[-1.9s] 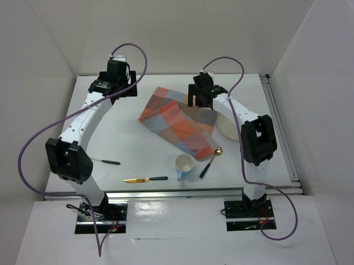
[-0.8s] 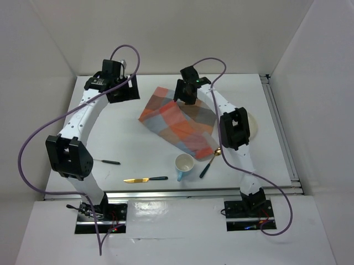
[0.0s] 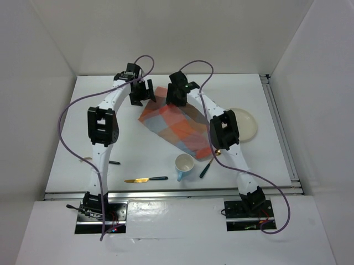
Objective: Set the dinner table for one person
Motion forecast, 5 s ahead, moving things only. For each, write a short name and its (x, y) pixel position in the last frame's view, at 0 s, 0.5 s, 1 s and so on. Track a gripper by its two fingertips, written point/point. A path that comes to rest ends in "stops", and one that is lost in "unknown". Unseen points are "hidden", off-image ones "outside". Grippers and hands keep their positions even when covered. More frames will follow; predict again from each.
checkered cloth placemat: (180, 121) (180, 121) (176, 113) (165, 89) (160, 106) (157, 118) (157, 118) (157, 109) (164, 113) (168, 119) (168, 120)
robot's left gripper: (142, 105)/(155, 101) (150, 105)/(157, 102) (151, 101)/(151, 101) (126, 65)/(126, 65) (129, 131)/(137, 118) (108, 133)/(112, 127) (109, 152)/(115, 144) (113, 136)/(113, 136) (120, 130)/(120, 130) (119, 142)/(119, 142) (106, 138)/(119, 127)
robot's right gripper: (167, 104)/(177, 105) (168, 104)/(180, 104) (172, 100)/(172, 100) (195, 54)/(195, 54) (192, 122)/(209, 123) (202, 120)/(208, 123) (197, 136)/(206, 144) (199, 134)/(199, 134) (208, 130)/(208, 130) (210, 146)/(210, 146) (211, 129)/(223, 137)

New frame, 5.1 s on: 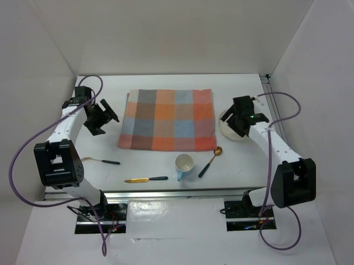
cream plate: (237, 125) (237, 125) (215, 107) (181, 102) (170, 118) stops
light blue mug: (184, 165) (184, 165) (184, 165) (184, 165) (184, 165) (184, 165) (184, 165) (189, 139) (203, 96) (199, 93) (198, 93)
robot's left gripper: (105, 132)/(118, 121) (112, 116)/(127, 108) (110, 106)/(126, 98) (104, 110)/(119, 100) (105, 115)/(121, 105) (106, 117)/(123, 109) (106, 117)/(123, 110) (103, 120)/(120, 112) (106, 142)/(122, 134) (101, 157)/(117, 147) (104, 168)/(117, 156)
robot's right gripper: (225, 121)/(236, 130) (242, 134)/(250, 145) (248, 130)/(248, 130) (197, 110)/(197, 110) (178, 116)/(191, 121) (192, 126)/(209, 129) (185, 163)/(197, 162) (197, 145)/(197, 145) (210, 94)/(211, 94) (204, 92)/(211, 95) (194, 89)/(208, 94)

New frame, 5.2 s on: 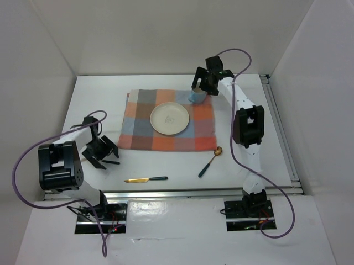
gold fork with dark handle: (100, 161) (105, 147) (130, 115) (134, 119) (134, 124) stops
gold spoon with dark handle: (211, 162) (211, 162) (211, 162) (211, 162) (211, 162) (211, 158) (199, 130) (194, 125) (196, 125) stops
robot's left gripper: (105, 168)/(117, 157) (106, 154)/(106, 154) (131, 121)/(131, 121) (133, 127)/(133, 127) (126, 131)/(139, 133) (122, 112)/(137, 112) (124, 117)/(139, 116) (120, 123)/(136, 122) (120, 121)/(136, 119) (112, 108)/(130, 104) (111, 108)/(128, 104)
robot's right gripper: (193, 88)/(208, 93) (204, 78)/(220, 84) (218, 111)/(233, 118) (203, 154)/(218, 159) (201, 170)/(213, 175) (209, 169)/(212, 170) (194, 135)/(197, 135) (197, 132)/(199, 132) (190, 131)/(203, 129) (162, 171)/(171, 160) (156, 180)/(161, 171)

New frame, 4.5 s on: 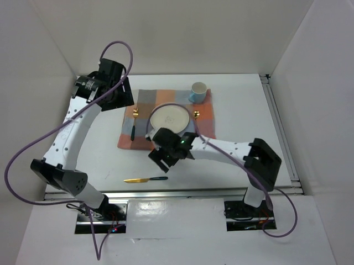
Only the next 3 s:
gold knife with dark handle: (146, 179) (149, 174) (152, 169) (180, 142) (202, 124) (204, 127) (204, 127)
robot's left gripper: (113, 107)/(130, 104) (111, 108)/(128, 104) (111, 106)/(128, 101) (107, 99)/(125, 94) stops
robot's right gripper: (163, 168)/(172, 157) (156, 180)/(162, 170) (157, 175)/(159, 174) (189, 146)/(191, 146) (202, 127)/(205, 127) (199, 125)/(213, 127) (241, 98)/(257, 109)

